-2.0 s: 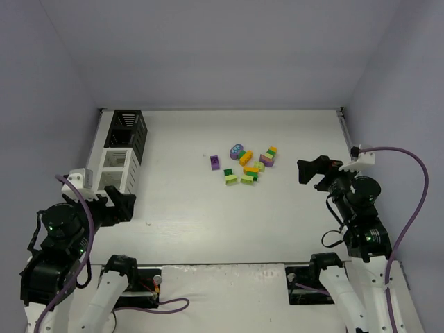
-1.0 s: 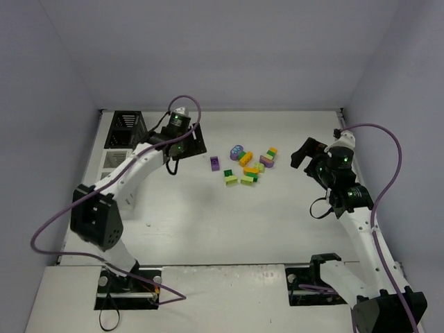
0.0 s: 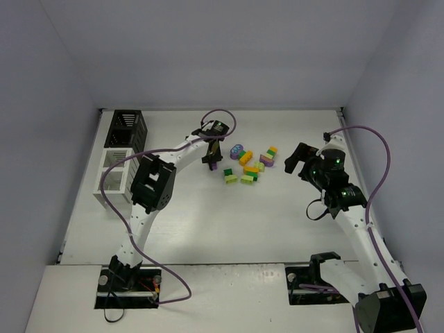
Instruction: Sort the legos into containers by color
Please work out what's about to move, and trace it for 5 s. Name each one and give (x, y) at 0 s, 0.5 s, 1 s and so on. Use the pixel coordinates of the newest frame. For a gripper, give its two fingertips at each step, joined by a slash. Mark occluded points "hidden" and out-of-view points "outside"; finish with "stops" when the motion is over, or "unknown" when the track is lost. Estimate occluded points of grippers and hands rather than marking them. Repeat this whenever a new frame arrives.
robot's left gripper: (211, 163)/(214, 162) (193, 126)/(197, 126) (130, 100)/(135, 100) (120, 108)/(124, 108) (121, 111)/(128, 110) (119, 109)/(130, 107) (170, 117)/(182, 117) (209, 150)/(220, 151) (224, 167)/(234, 169) (224, 177)/(232, 181) (227, 181)/(230, 183)
robot's right gripper: (286, 162)/(309, 169) (283, 163)/(305, 169) (276, 167)/(298, 171) (272, 170)/(294, 173) (271, 171)/(293, 174) (271, 171)/(293, 174) (273, 168)/(296, 172) (278, 172)/(292, 174) (273, 177)/(287, 179) stops

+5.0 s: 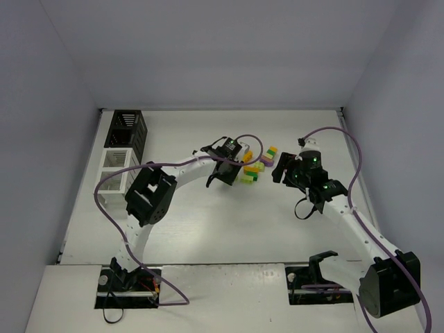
lime green brick: (232, 178) (216, 159) (205, 146) hidden hidden hidden hidden hidden hidden hidden hidden
robot's left gripper: (226, 181)/(230, 183) (220, 176)/(222, 177) (161, 137)/(164, 137) (119, 136)/(121, 136) (113, 144)/(124, 140) (161, 133)/(175, 133) (209, 164)/(223, 169) (219, 167)/(230, 172) (213, 163)/(217, 165) (128, 141)/(133, 140) (110, 158)/(115, 156)
robot's right gripper: (274, 174)/(288, 177) (274, 176)/(288, 178) (273, 176)/(287, 178) (273, 177)/(287, 180) (273, 178)/(287, 181) (272, 179)/(287, 181) (271, 179)/(287, 181) (270, 178)/(287, 181) (269, 179)/(286, 181) stops

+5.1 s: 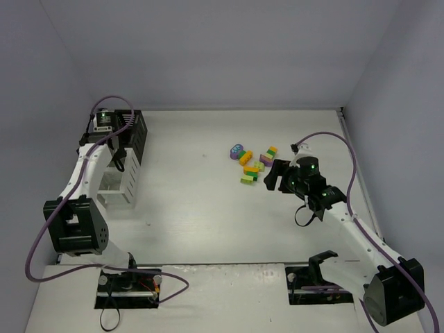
lime green brick: (247, 180) (247, 180) (247, 180) (247, 180) (246, 179) (244, 178) (241, 177) (239, 176) (239, 176) hidden hidden
robot's left gripper: (111, 159)/(117, 157) (110, 156)/(124, 151) (155, 141)/(170, 141) (161, 152)/(176, 154) (161, 153)/(176, 155) stops
robot's right gripper: (266, 181)/(282, 182) (265, 179)/(287, 181) (265, 179)/(286, 181) (248, 177)/(267, 178) (242, 174)/(260, 176) (238, 179)/(253, 179) (230, 186)/(245, 183) (244, 178)/(259, 170) (247, 180)/(258, 172) (241, 185)/(249, 179) (227, 191)/(235, 184)

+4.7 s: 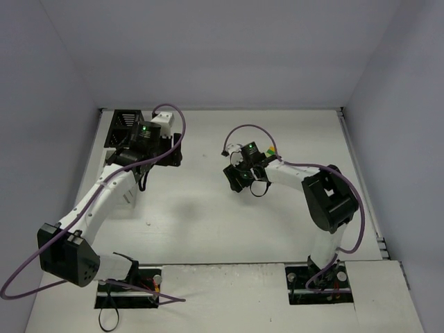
lime green brick: hidden hidden (228, 168) hidden hidden hidden hidden (219, 162) hidden hidden hidden
dark green brick: hidden hidden (230, 172) (229, 173) hidden hidden hidden (218, 169) hidden hidden hidden
long orange brick: hidden hidden (237, 178) (236, 179) (239, 182) (239, 191) (224, 214) (215, 228) (215, 230) (215, 231) (209, 226)
robot's left gripper: (164, 155)/(179, 157) (164, 155)/(179, 157) (164, 155)/(179, 157) (165, 155)/(179, 157) (165, 156)/(180, 158) (176, 156)/(189, 158) (197, 155)/(207, 157) (195, 164)/(207, 166) (211, 204)/(223, 212) (212, 219)/(221, 226) (215, 222)/(217, 223)
robot's right gripper: (234, 188)/(241, 182) (228, 185)/(240, 175) (226, 175)/(244, 163) (227, 177)/(244, 167) (230, 176)/(240, 171) (231, 178)/(241, 171) (219, 172)/(226, 164) (225, 174)/(233, 168) (255, 172)/(265, 170) (267, 177)/(276, 177) (267, 179)/(276, 179)

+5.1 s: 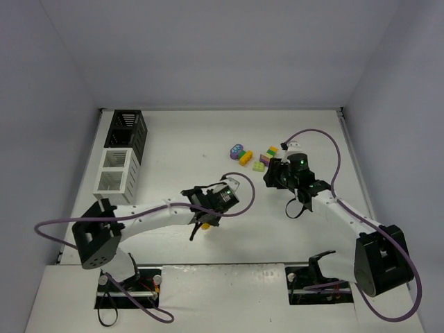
lime green brick: hidden hidden hidden hidden (249, 176) (233, 170) (216, 171) stops
dark green brick: hidden hidden hidden hidden hidden (228, 178) (217, 180) stops
long orange brick: (207, 224) hidden (111, 174) (114, 179) hidden hidden hidden hidden hidden hidden hidden
robot's left gripper: (210, 215)/(212, 217) (121, 165)/(124, 164) (101, 167)/(103, 166) (106, 170)/(109, 169) (104, 172)/(116, 166) (164, 146)/(176, 145) (203, 161)/(212, 161) (208, 167)/(216, 166) (212, 170)/(216, 170) (213, 172)/(219, 171) (213, 174)/(221, 172)
robot's right gripper: (267, 178)/(276, 178) (264, 178)/(273, 178) (262, 178)/(270, 178) (261, 179)/(269, 178) (258, 180)/(266, 178) (231, 181)/(238, 174) (215, 182)/(221, 173) stops

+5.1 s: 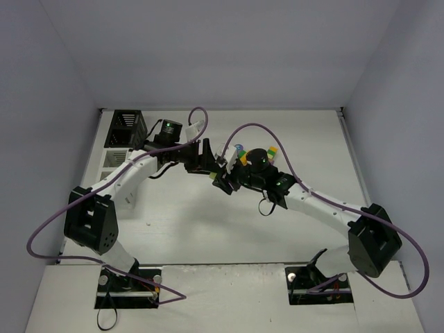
lime green brick: (214, 173) (217, 164) (217, 162) (216, 160) (189, 145) (138, 131) (122, 137) (125, 143) hidden hidden hidden
dark green brick: (217, 180) (221, 170) (222, 168) (220, 167) (228, 172) (232, 177) (231, 177) (229, 175) (226, 166) stops
robot's left gripper: (213, 173)/(220, 172) (212, 168)/(219, 166) (216, 165)/(221, 163) (218, 162)/(220, 161) (189, 146)/(191, 144) (132, 129)/(137, 127) (117, 135)/(122, 133) (115, 134)/(131, 128) (185, 154)/(199, 153) (211, 159)/(221, 158) (222, 168)/(231, 168)
robot's right gripper: (215, 182)/(219, 173) (216, 175)/(221, 165) (217, 173)/(221, 164) (217, 172)/(221, 162) (224, 177)/(229, 167) (227, 182)/(232, 173) (227, 180)/(232, 172) (225, 182)/(230, 173) (222, 171)/(227, 160) (219, 173)/(223, 161) (219, 173)/(223, 162)

